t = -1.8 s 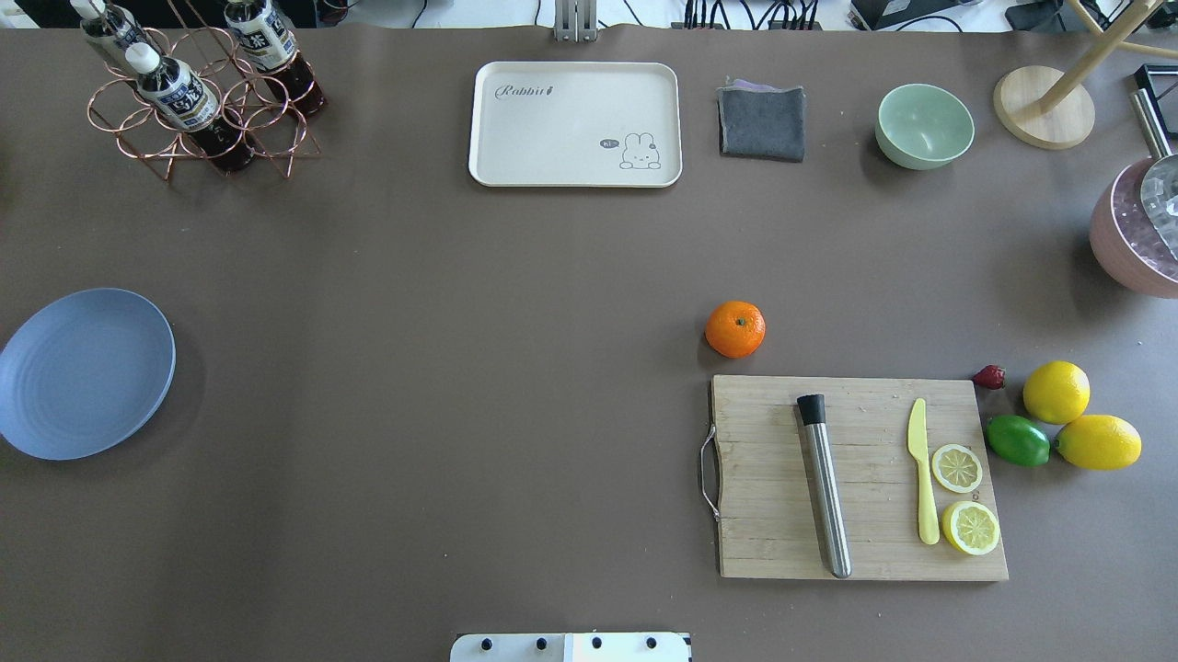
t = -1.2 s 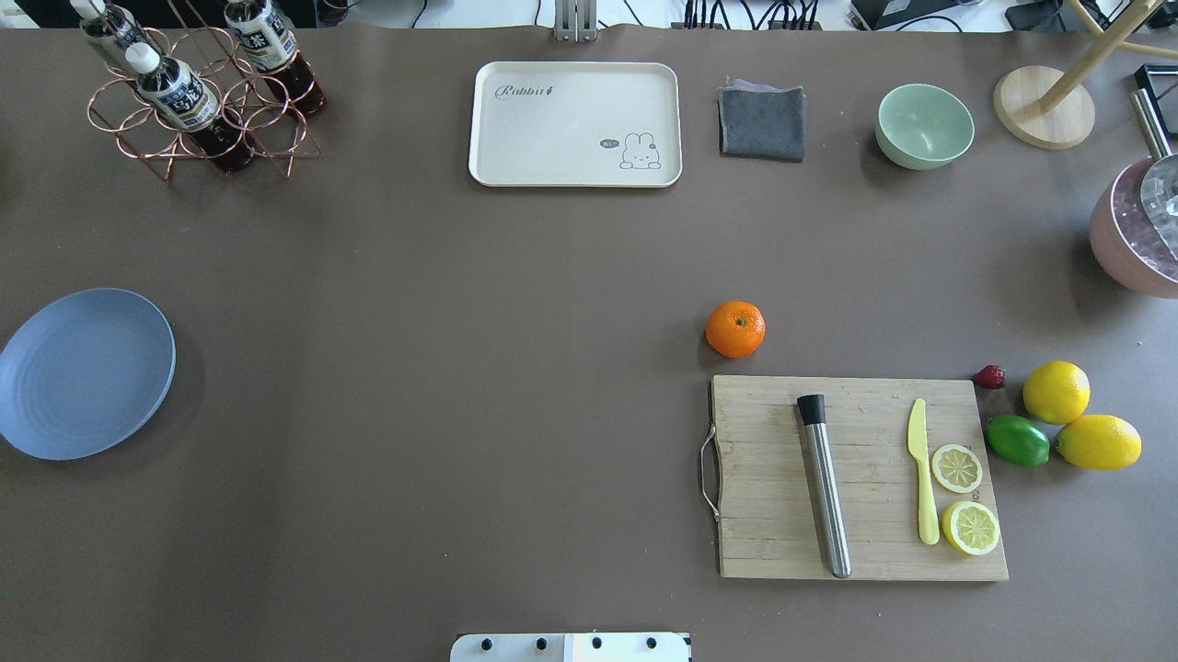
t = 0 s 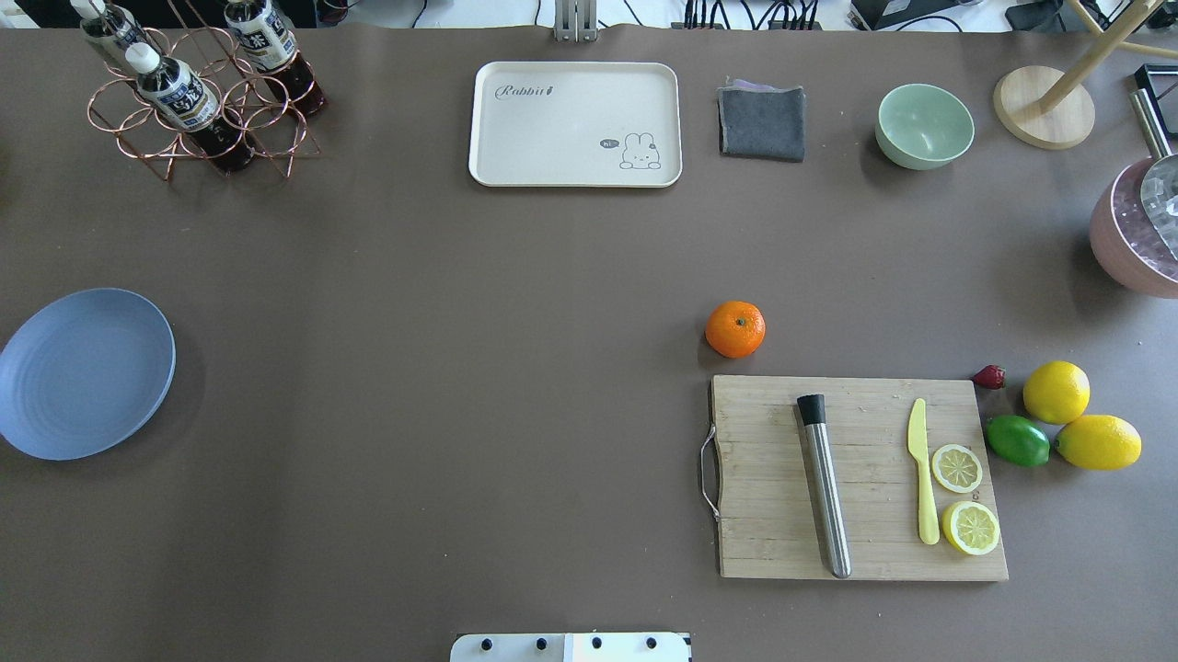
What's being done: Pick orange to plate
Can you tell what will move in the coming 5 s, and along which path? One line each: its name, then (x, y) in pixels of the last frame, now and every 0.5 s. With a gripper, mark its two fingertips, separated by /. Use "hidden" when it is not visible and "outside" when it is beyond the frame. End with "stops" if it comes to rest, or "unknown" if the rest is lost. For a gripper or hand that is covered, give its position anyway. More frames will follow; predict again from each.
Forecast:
blue plate: (85, 373) (85, 373) (85, 373) (85, 373) (85, 373) (85, 373) (85, 373) (96, 363) (133, 342) (215, 319) (322, 306)
robot's left gripper: outside outside outside outside outside/(2, 345) outside/(39, 345) (5, 350)/(50, 352) (26, 353)/(41, 354) (48, 343)/(52, 343) (119, 310)/(121, 309) (250, 309)/(253, 309)
robot's right gripper: outside outside outside outside outside outside outside outside outside outside (1117, 249)/(1176, 230)

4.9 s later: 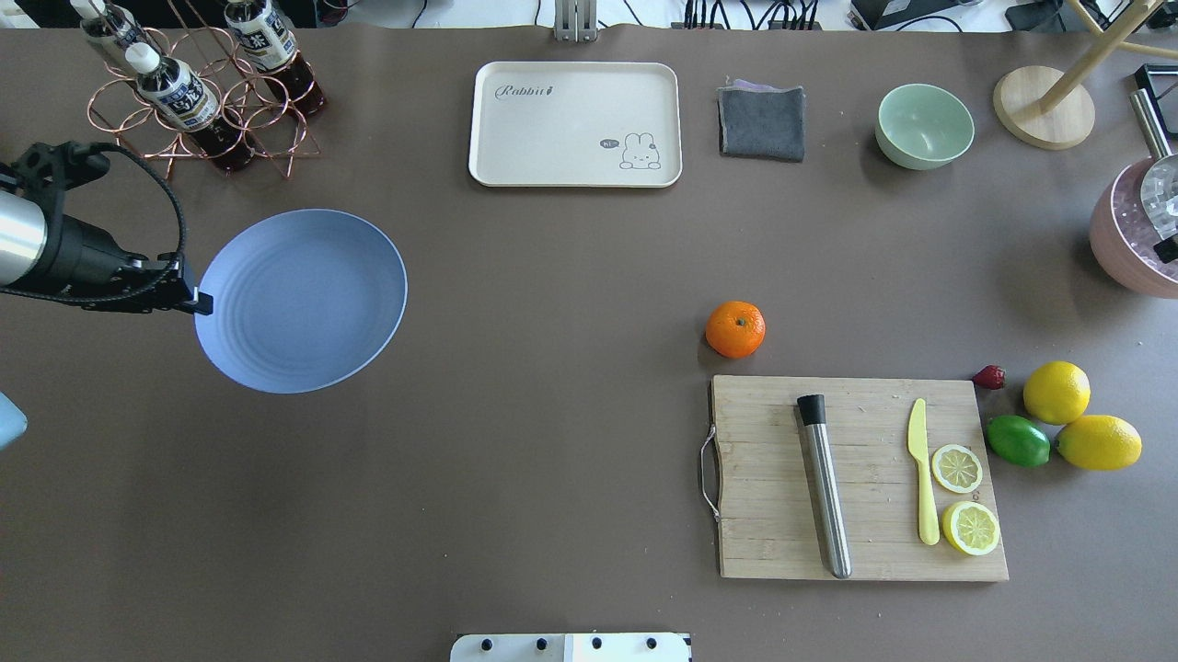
blue plate: (300, 300) (396, 325) (493, 351) (563, 372) stops
orange: (734, 329) (734, 329) (734, 329) (734, 329) (734, 329) (734, 329) (734, 329) (719, 326) (654, 318) (587, 375) (579, 374)
robot's left gripper: (211, 308)/(214, 307) (378, 333)/(381, 332) (456, 367)/(459, 366) (479, 383)/(482, 382) (468, 390)/(492, 384) (444, 392)/(510, 376) (444, 391)/(509, 375) (442, 388)/(507, 372) (390, 344)/(457, 329) (309, 316)/(377, 313) (305, 315)/(372, 311)
robot's right gripper: (1156, 253)/outside (974, 245)/(1038, 229) (811, 282)/(880, 265) (750, 299)/(815, 280) (725, 314)/(788, 297) (715, 331)/(776, 314) (705, 339)/(764, 323) (700, 338)/(750, 324) (616, 329)/(672, 317) (558, 385)/(615, 373) (535, 384)/(590, 372)

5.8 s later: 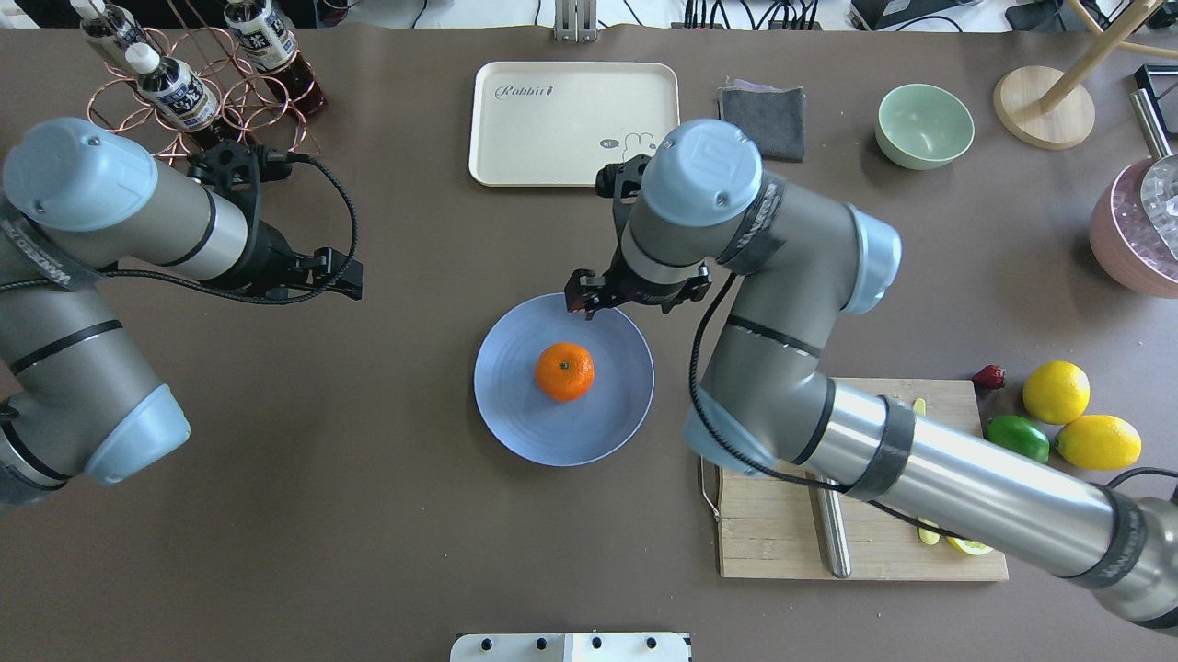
robot's left gripper: (291, 298)/(359, 294) (113, 252)/(178, 257) outside outside outside outside outside outside outside stops
robot's right gripper: (586, 315)/(657, 307) (863, 205)/(929, 189) (1173, 204)/outside outside outside stops

